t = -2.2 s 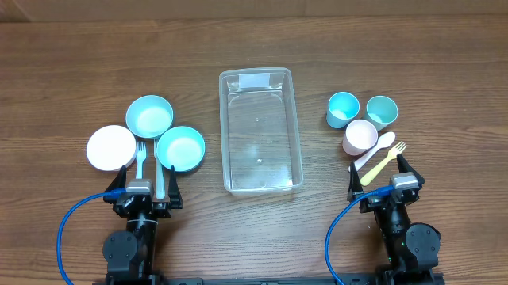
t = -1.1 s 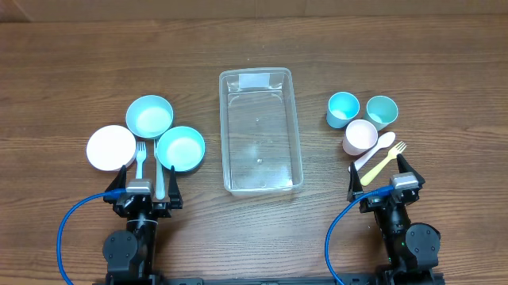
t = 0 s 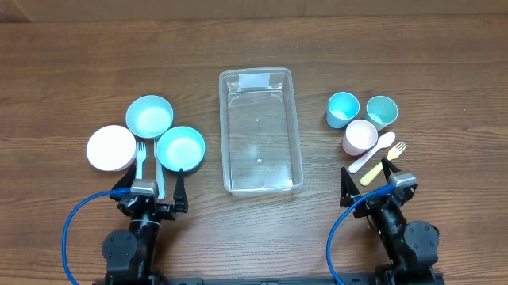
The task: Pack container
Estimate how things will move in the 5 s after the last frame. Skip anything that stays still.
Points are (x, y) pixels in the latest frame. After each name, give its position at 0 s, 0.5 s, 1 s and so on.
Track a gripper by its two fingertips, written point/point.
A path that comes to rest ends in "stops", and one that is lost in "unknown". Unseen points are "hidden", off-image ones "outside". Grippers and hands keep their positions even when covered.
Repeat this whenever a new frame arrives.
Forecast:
pale pink cup: (360, 138) (360, 138) (360, 138) (360, 138) (360, 138) (361, 137) (327, 116) (288, 104) (250, 95) (249, 98) (247, 94)
robot's left gripper: (137, 166)/(179, 170) (120, 139)/(168, 141) (129, 112)/(173, 110) (135, 118)/(177, 115) stops
robot's right gripper: (342, 170)/(380, 161) (349, 129)/(391, 126) (350, 111)/(392, 116) (377, 108)/(413, 125) (370, 122)/(398, 137) (371, 143)/(376, 146) (348, 120)/(349, 120) (278, 90)/(278, 90) (261, 92)/(261, 92) (261, 96)/(262, 96) (258, 100)/(274, 95)

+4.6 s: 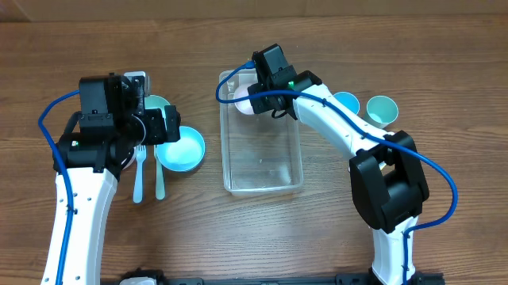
green cup: (380, 113) (380, 113) (380, 113) (380, 113) (381, 99) (381, 82) (366, 70) (289, 81) (256, 80) (252, 76) (249, 85)
robot's right gripper: (257, 98)/(266, 95) (255, 93)/(274, 86) (257, 88)/(277, 82) (384, 53)/(408, 63) (389, 102)/(409, 112) (389, 119)/(391, 120) (341, 60)/(341, 60) (265, 77)/(265, 77) (265, 55)/(265, 55) (267, 75)/(267, 75) (269, 77)/(291, 72)

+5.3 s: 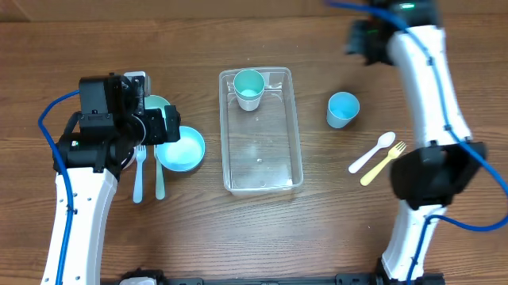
blue cup: (343, 110) (343, 110) (343, 109) (282, 58) (254, 75) (248, 84) stops
pale pink spoon: (373, 152) (373, 152) (373, 152) (373, 152) hidden (373, 152) (373, 152) (373, 152) (373, 152) (343, 138) (295, 119)
robot's right gripper: (360, 50)/(386, 58) (349, 95)/(369, 103) (354, 115)/(358, 116) (305, 49)/(305, 49) (265, 74)/(268, 74) (293, 62)/(326, 60) (409, 51)/(450, 81) (373, 123)/(394, 139) (367, 146)/(381, 158) (373, 155)/(374, 156) (291, 112)/(291, 112)

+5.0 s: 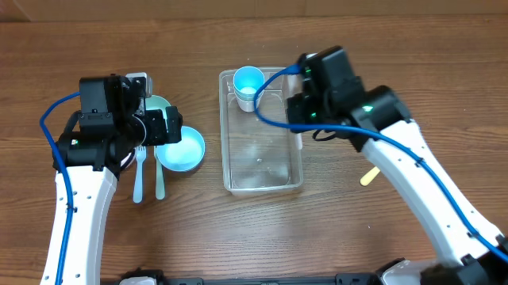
pale pink spoon: (297, 116) (273, 159) (261, 179) (260, 180) (260, 180) (260, 180) (260, 180) (260, 180) (260, 180) (257, 181) (255, 181)
yellow fork: (383, 163) (383, 163) (383, 163) (383, 163) (383, 163) (382, 163) (348, 149) (281, 135) (271, 163) (264, 167) (256, 170)
robot's right gripper: (295, 110)/(295, 110) (272, 155)/(272, 154) (261, 183)/(259, 175) (283, 97)/(290, 92) (399, 123)/(413, 133) (381, 157)/(393, 167) (370, 148)/(371, 148) (268, 148)/(269, 147) (263, 167)/(263, 166) (249, 177)/(248, 173) (247, 172)/(247, 163)

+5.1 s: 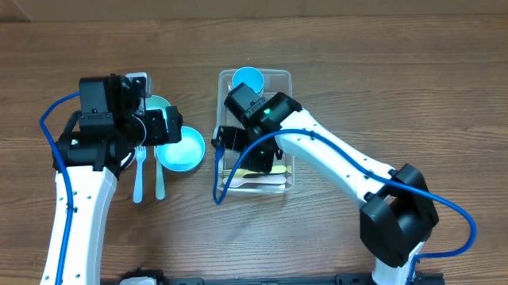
pale pink bowl: (111, 148) (111, 148) (111, 148) (112, 148) (112, 148) (163, 111) (214, 74) (240, 70) (251, 89) (261, 107) (265, 118)
robot's left gripper: (139, 122)/(179, 118) (136, 122)/(177, 118) (116, 130)/(159, 115) (75, 164)/(101, 141) (78, 167)/(104, 146) (98, 162)/(99, 162) (100, 72)/(100, 72) (253, 100)/(253, 100) (249, 107)/(249, 107) (249, 113)/(249, 113) (233, 107)/(233, 107)
robot's right gripper: (251, 165)/(252, 157) (415, 56)/(455, 71) (425, 62)/(467, 85) stops

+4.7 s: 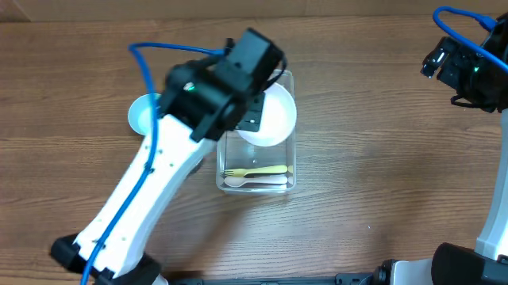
pale pink bowl: (265, 114) (265, 121) (264, 128) (262, 135) stops
mint green bowl: (152, 116) (152, 116) (152, 116) (152, 116) (152, 116) (152, 116) (153, 109) (171, 109) (214, 120) (258, 132) (264, 133)
robot's left gripper: (235, 108)/(236, 108) (236, 119)/(236, 119) (241, 122)/(243, 122) (178, 117)/(200, 111) (125, 138)/(142, 126) (136, 132)/(146, 125) (139, 130)/(139, 130) (136, 74)/(136, 73) (254, 93)/(254, 93) (248, 127)/(248, 127) (241, 127)/(243, 128)

